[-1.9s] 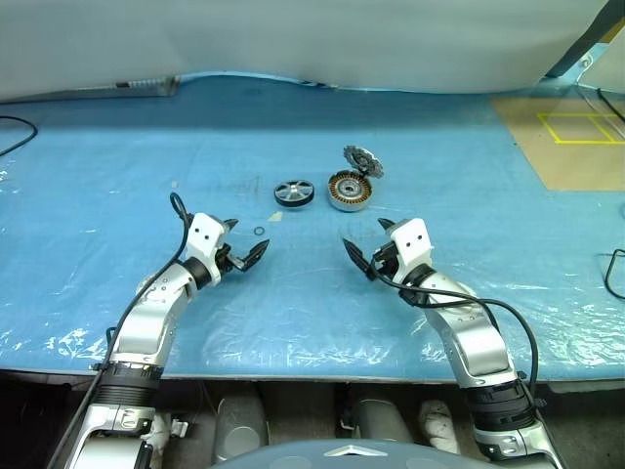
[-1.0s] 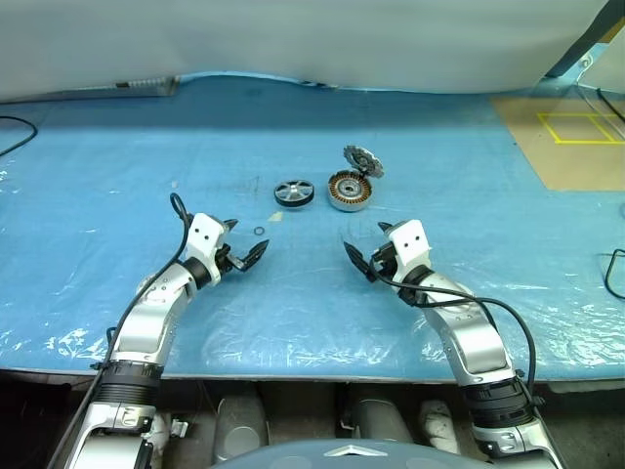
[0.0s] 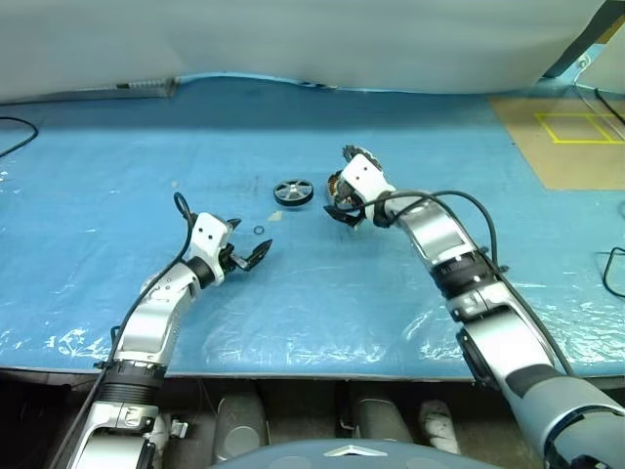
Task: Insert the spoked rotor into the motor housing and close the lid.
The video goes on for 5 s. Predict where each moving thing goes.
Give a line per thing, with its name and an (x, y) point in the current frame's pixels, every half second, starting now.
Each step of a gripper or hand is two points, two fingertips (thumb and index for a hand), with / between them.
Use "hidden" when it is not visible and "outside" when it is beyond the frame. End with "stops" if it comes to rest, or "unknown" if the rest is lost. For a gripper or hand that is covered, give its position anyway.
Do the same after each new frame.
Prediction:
motor housing with copper coils: (350, 191) (348, 191) (346, 191) (333, 202) (331, 236) (332, 246) (344, 237) (360, 225) (372, 216) (362, 226) (342, 247)
round metal lid: (363, 161) (361, 161) (358, 160) (345, 171) (341, 207) (339, 215) (353, 205) (371, 193) (385, 184) (372, 193) (350, 217)
right gripper: (344, 190)/(323, 207) (341, 193)/(323, 212) (338, 195)/(323, 216) (331, 202)/(322, 221) (336, 238)/(328, 257) (335, 234)/(322, 267) (344, 226)/(329, 258) (356, 220)/(339, 247) (366, 214)/(349, 238) (361, 226)/(350, 245) (344, 248)/(333, 268)
human hand: outside outside outside outside (543, 251)/(549, 269) (396, 222)/(396, 238) outside outside outside outside outside

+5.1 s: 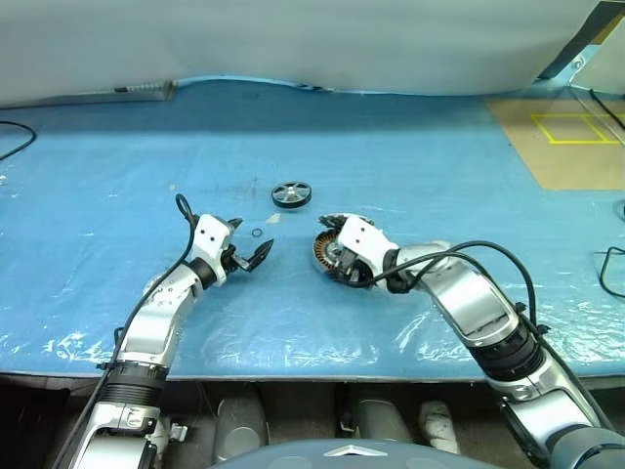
small dark washer: (258, 232) (258, 232) (258, 232) (258, 232) (259, 232) (263, 234) (313, 241) (334, 247) stops
left gripper: (243, 219)/(274, 238) (244, 220)/(274, 240) (243, 218)/(274, 238) (245, 214)/(273, 233) (252, 218)/(273, 233) (263, 230)/(270, 236) (312, 234)/(317, 245) (333, 242)/(339, 253) (337, 239)/(342, 249) (332, 237)/(347, 254) (332, 241)/(338, 253)
right gripper: (340, 253)/(329, 274) (336, 240)/(320, 264) (353, 255)/(336, 283) (365, 256)/(344, 281) (371, 255)/(349, 277) (377, 256)/(355, 278) (375, 259)/(353, 278) (373, 260)/(351, 281) (373, 262)/(351, 282) (372, 266)/(350, 286) (379, 259)/(356, 278)

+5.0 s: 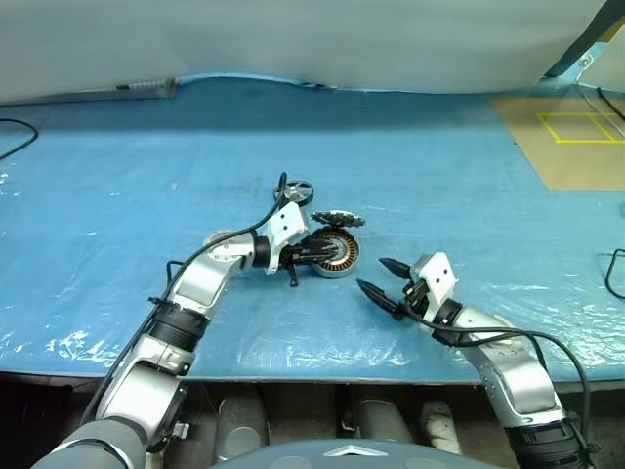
left gripper: (332, 241)/(338, 253) (294, 256)/(297, 260) (290, 265)/(293, 268) (291, 266)/(294, 269) (293, 267)/(295, 270) (293, 268)/(295, 271) (294, 269)/(296, 272) (275, 234)/(278, 237) (272, 199)/(276, 202) (278, 189)/(288, 199) (288, 183)/(300, 194)
right gripper: (379, 259)/(356, 278) (350, 245)/(347, 251) (333, 241)/(331, 245) (331, 242)/(329, 246) (331, 246)/(329, 250) (336, 249)/(334, 253) (330, 243)/(328, 247) (337, 243)/(335, 247) (351, 247)/(349, 251) (357, 253)/(355, 256) (365, 253)/(363, 256)

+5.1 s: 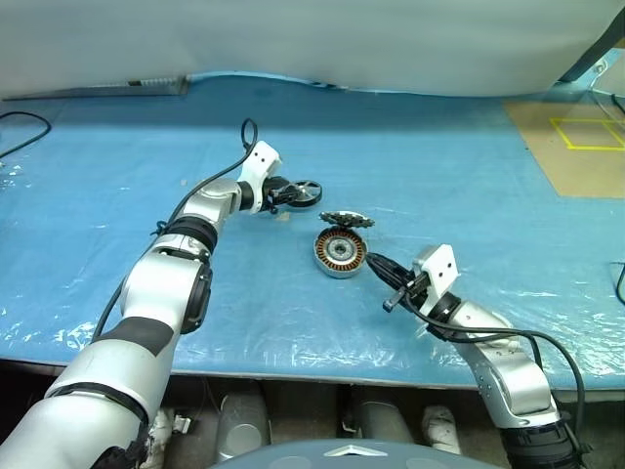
spoked rotor: (302, 193) (301, 195) (301, 197) (300, 197) (286, 198) (270, 219) (281, 252) (287, 259) stops
left gripper: (290, 182)/(302, 192) (294, 188)/(303, 197) (294, 192)/(303, 202) (293, 193)/(301, 202) (278, 195)/(284, 202) (262, 218)/(265, 224) (272, 243)/(272, 266) (277, 238)/(278, 271) (284, 225)/(287, 256) (291, 228)/(295, 253) (290, 237)/(294, 257)

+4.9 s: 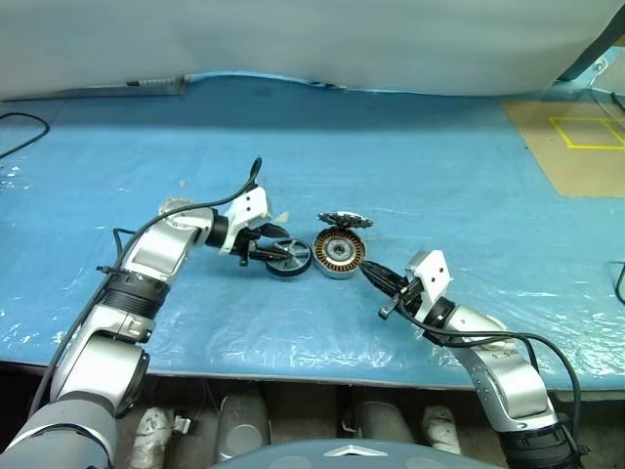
spoked rotor: (288, 257) (289, 260) (291, 262) (291, 262) (284, 255) (279, 248) (280, 255) (335, 245) (334, 240) (335, 243) (336, 246)
left gripper: (290, 235)/(294, 256) (290, 242)/(295, 262) (291, 244)/(295, 265) (290, 246)/(295, 267) (284, 241)/(287, 261) (279, 238)/(281, 253) (279, 244)/(279, 260) (336, 235)/(335, 251) (335, 231)/(332, 244) (337, 234)/(333, 247) (337, 237)/(332, 253)
right gripper: (360, 261)/(358, 265) (359, 264)/(357, 268) (356, 275)/(355, 278) (350, 287)/(348, 291) (349, 289)/(347, 293) (349, 288)/(347, 292) (350, 286)/(348, 290) (351, 280)/(349, 283) (353, 274)/(351, 278) (360, 281)/(358, 284) (361, 281)/(359, 284)

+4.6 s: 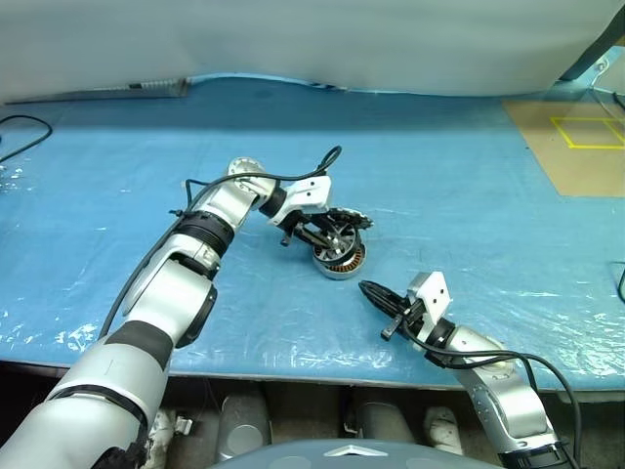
round metal lid: (347, 218) (347, 219) (347, 221) (341, 221) (341, 221) (328, 247) (329, 247) stops
left gripper: (337, 234)/(333, 247) (336, 238)/(332, 255) (336, 242)/(330, 263) (312, 265)/(313, 270) (296, 278)/(298, 281) (301, 266)/(303, 270) (301, 261)/(303, 264) (298, 264)/(300, 267) (293, 269)/(295, 272) stops
right gripper: (360, 281)/(358, 284) (361, 281)/(359, 284) (362, 280)/(360, 284) (394, 229)/(392, 232) (352, 189)/(350, 192) (328, 240)/(326, 244) (330, 237)/(328, 241) (340, 226)/(316, 243) (339, 228)/(310, 247) (338, 230)/(314, 249) (338, 231)/(315, 253)

